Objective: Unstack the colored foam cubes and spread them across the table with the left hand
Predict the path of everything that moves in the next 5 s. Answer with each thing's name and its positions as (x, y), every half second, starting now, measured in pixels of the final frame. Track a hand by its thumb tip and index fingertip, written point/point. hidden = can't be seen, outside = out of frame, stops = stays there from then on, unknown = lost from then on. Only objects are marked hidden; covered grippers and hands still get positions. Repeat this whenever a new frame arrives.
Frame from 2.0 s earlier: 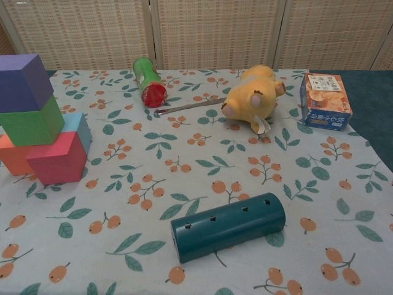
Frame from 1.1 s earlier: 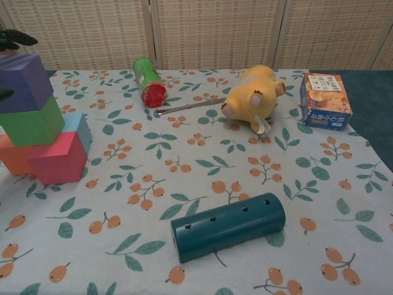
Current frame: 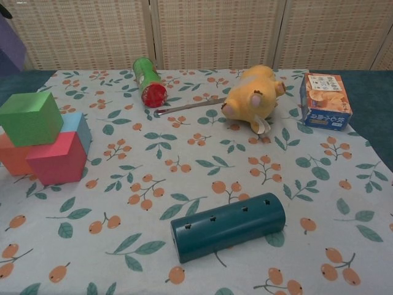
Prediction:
purple foam cube: (6, 48) hidden hidden (5, 207) stops
green foam cube: (31, 119) (31, 119) (31, 119) (31, 119) (31, 119) (31, 119) (32, 119) (80, 103) (148, 127) (170, 134) (170, 134)
left robot hand: (0, 54)/(12, 17) outside (0, 194)/(4, 147) outside (0, 108)/(11, 58) (32, 124)/(55, 74) (42, 126)/(64, 79) (88, 110)/(109, 65) (154, 133)/(176, 90) (143, 131)/(164, 87) (44, 114)/(66, 64)

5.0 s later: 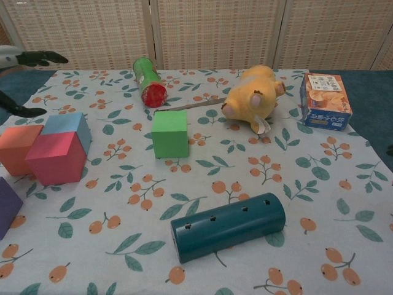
orange foam cube: (22, 150) (22, 150) (22, 150) (20, 142) (18, 100) (66, 86) (95, 92) (93, 96) stops
left robot hand: (47, 112)/(68, 61) (11, 145)/(35, 99) (14, 159)/(37, 115) (17, 149)/(37, 114) (12, 106)/(23, 71) (65, 91)/(71, 63) (84, 92)/(90, 59) (61, 112)/(79, 71) outside (0, 170)/(9, 127) (5, 174)/(31, 141)
right robot hand: (387, 153)/(389, 147) (382, 160)/(383, 155) (381, 162)/(383, 156) (380, 164)/(382, 158) (378, 168)/(379, 162) (379, 169)/(381, 162) (375, 175)/(376, 168) (371, 187)/(372, 179) (377, 193)/(376, 184) stops

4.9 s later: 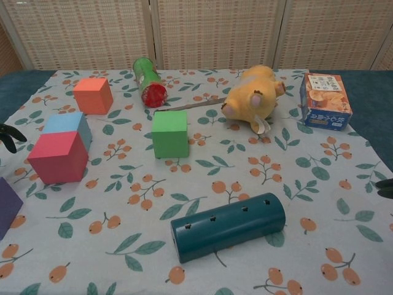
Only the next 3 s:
red foam cube: (59, 157) (78, 154) (97, 153) (95, 154) (95, 154) (113, 150) (128, 147)
left robot hand: (0, 175)/(26, 140) (23, 171)/(51, 145) (53, 175)/(86, 151) (67, 170)/(109, 136) (30, 165)/(63, 135) (74, 170)/(110, 130) (77, 162)/(122, 106)
right robot hand: (378, 193)/(376, 184) (378, 190)/(376, 181) (378, 187)/(376, 179) (379, 185)/(377, 178) (378, 187)/(376, 179) (379, 185)/(377, 178) (380, 183)/(378, 176)

